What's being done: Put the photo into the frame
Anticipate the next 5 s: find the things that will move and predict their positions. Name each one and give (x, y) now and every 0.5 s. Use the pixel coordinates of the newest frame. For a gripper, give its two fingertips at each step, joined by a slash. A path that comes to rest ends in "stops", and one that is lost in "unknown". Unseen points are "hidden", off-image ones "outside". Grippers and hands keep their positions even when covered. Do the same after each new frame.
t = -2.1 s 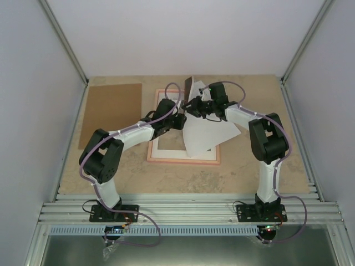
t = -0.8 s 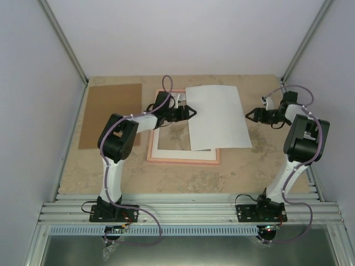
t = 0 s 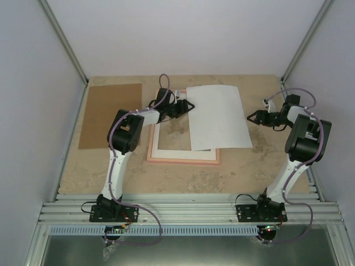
white photo sheet: (218, 117) (220, 117) (219, 119) (200, 124) (190, 124) (186, 124) (185, 125) (185, 125) (187, 126) (200, 127) (210, 128)
pink wooden picture frame: (185, 126) (185, 126) (185, 126) (185, 126) (185, 126) (185, 126) (185, 126) (185, 126) (187, 127) (200, 128) (210, 129)
robot's left gripper: (187, 111)/(194, 107) (189, 112)/(194, 108) (192, 113)/(192, 113) (174, 117)/(174, 117) (163, 118)/(163, 118) (160, 115)/(160, 115) (158, 115)/(163, 115) (145, 109)/(158, 109) (151, 120)/(163, 120) (170, 126)/(181, 127) (130, 98)/(147, 100)
robot's right gripper: (248, 118)/(255, 120) (247, 118)/(254, 120) (247, 119)/(253, 121) (241, 121)/(247, 122) (228, 124)/(234, 123) (225, 124)/(231, 123) (224, 123)/(231, 123) (225, 121)/(233, 120) (224, 123)/(232, 123) (227, 117)/(235, 116) (221, 92)/(235, 84)

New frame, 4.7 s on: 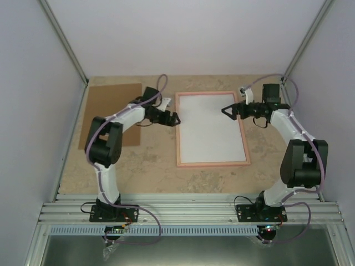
brown backing board: (112, 115) (112, 115) (112, 115) (113, 116) (117, 117) (124, 119) (129, 119) (137, 120) (150, 121) (159, 121) (159, 121)
robot's left gripper: (165, 120)/(179, 122) (102, 102)/(120, 101) (85, 114)/(102, 110) (82, 115)/(98, 111) (90, 119)/(104, 117) (93, 121)/(108, 119) (100, 123)/(113, 123) (107, 126)/(119, 126) (127, 125)/(139, 126) (129, 124)/(141, 124) (130, 123)/(141, 124)
robot's right gripper: (222, 110)/(233, 106) (215, 76)/(225, 72) (184, 98)/(192, 96) (161, 112)/(171, 109) (150, 120)/(162, 117) (142, 122)/(157, 122) (146, 118)/(158, 121) (149, 112)/(162, 115) (175, 118)/(186, 122) (178, 119)/(189, 123) (180, 119)/(193, 123)

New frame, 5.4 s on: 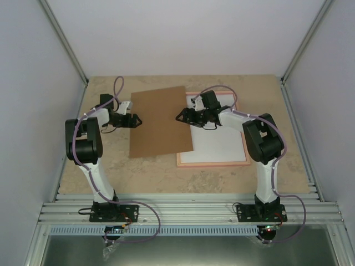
brown backing board: (160, 121) (161, 121) (161, 121) (161, 120) (159, 107) (160, 74) (143, 44) (149, 58) (145, 64) (147, 65) (145, 71)
robot's left gripper: (130, 123)/(142, 123) (131, 123)/(142, 123) (131, 123)/(143, 122) (132, 123)/(143, 122) (124, 108)/(139, 107) (105, 72)/(124, 70) (98, 55)/(113, 48) (103, 61)/(112, 51) (113, 66)/(118, 60) (118, 67)/(118, 67) (120, 71)/(120, 71)
robot's right gripper: (177, 119)/(188, 122) (180, 117)/(192, 120) (179, 121)/(190, 124) (181, 123)/(188, 126) (180, 104)/(181, 104) (184, 67)/(185, 67) (156, 66)/(157, 65) (150, 77)/(151, 76) (143, 87)/(144, 86) (144, 92)/(144, 91) (141, 108)/(150, 88)

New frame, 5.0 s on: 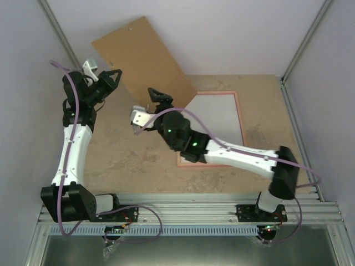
white photo sheet: (210, 128) (210, 128) (210, 128) (210, 128) (206, 128) (198, 129) stops
pink wooden picture frame: (210, 129) (210, 129) (210, 129) (210, 129) (206, 129) (198, 129) stops
brown backing board: (145, 71) (150, 83) (158, 93) (166, 103) (170, 109) (172, 113) (181, 121) (188, 127) (189, 126) (188, 124) (186, 128)
robot's left gripper: (120, 71)/(120, 71) (125, 78)/(126, 78) (135, 91)/(135, 91) (138, 95)/(139, 95) (139, 95)/(139, 95) (141, 100)/(141, 100) (150, 106)/(150, 106) (157, 109)/(157, 109) (158, 107)/(158, 107) (157, 107)/(158, 106) (153, 113)/(158, 110)
robot's right gripper: (141, 108)/(150, 88) (198, 104)/(213, 84) (243, 117)/(253, 114) (239, 124)/(247, 124) (237, 125)/(242, 125) (226, 129)/(230, 129) (222, 113)/(226, 110) (219, 120)/(219, 120) (218, 122)/(218, 122) (216, 120)/(216, 121) (212, 123)/(212, 123)

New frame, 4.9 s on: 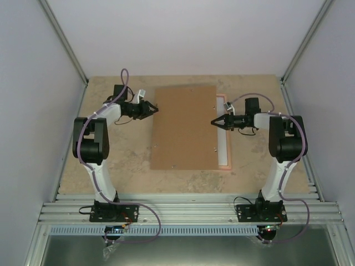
pink wooden picture frame: (195, 130) (196, 129) (198, 127) (199, 127) (199, 127) (199, 127) (197, 127) (196, 127) (196, 127) (194, 130) (191, 136)
brown backing board: (185, 127) (187, 130) (194, 125) (200, 123) (202, 122) (202, 122) (199, 124) (196, 126) (196, 127) (194, 130) (191, 135)
robot's left gripper: (154, 113)/(158, 110) (151, 113)/(159, 109) (150, 114)/(158, 110) (151, 115)/(159, 111) (151, 117)/(159, 113) (151, 117)/(159, 113) (151, 117)/(159, 112) (151, 117)/(159, 112) (151, 115)/(158, 112) (151, 120)/(158, 119) (155, 131)/(160, 130)
robot's right gripper: (212, 123)/(212, 123) (214, 124)/(214, 124) (221, 121)/(221, 121) (227, 118)/(227, 118) (228, 116)/(228, 116) (227, 116)/(227, 116) (220, 119)/(221, 120) (220, 113)/(226, 117) (229, 113)/(238, 112) (225, 127)/(230, 126) (219, 130)/(225, 127)

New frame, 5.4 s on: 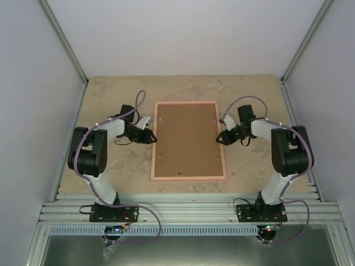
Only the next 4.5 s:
robot's left gripper: (152, 140)/(156, 141) (142, 128)/(152, 135) (147, 136)/(153, 140) (150, 135)/(154, 136) (152, 141)/(154, 141) (153, 141)/(155, 141) (154, 141)/(156, 141) (153, 138)/(156, 139) (155, 118)/(158, 119) (157, 119)/(160, 120)
robot's right gripper: (217, 141)/(222, 137) (208, 126)/(215, 119) (178, 147)/(179, 145) (166, 158)/(166, 158) (160, 155)/(161, 154) (158, 153)/(158, 152) (157, 154)/(157, 154) (165, 142)/(165, 141) (174, 110)/(174, 110) (168, 119)/(168, 118)

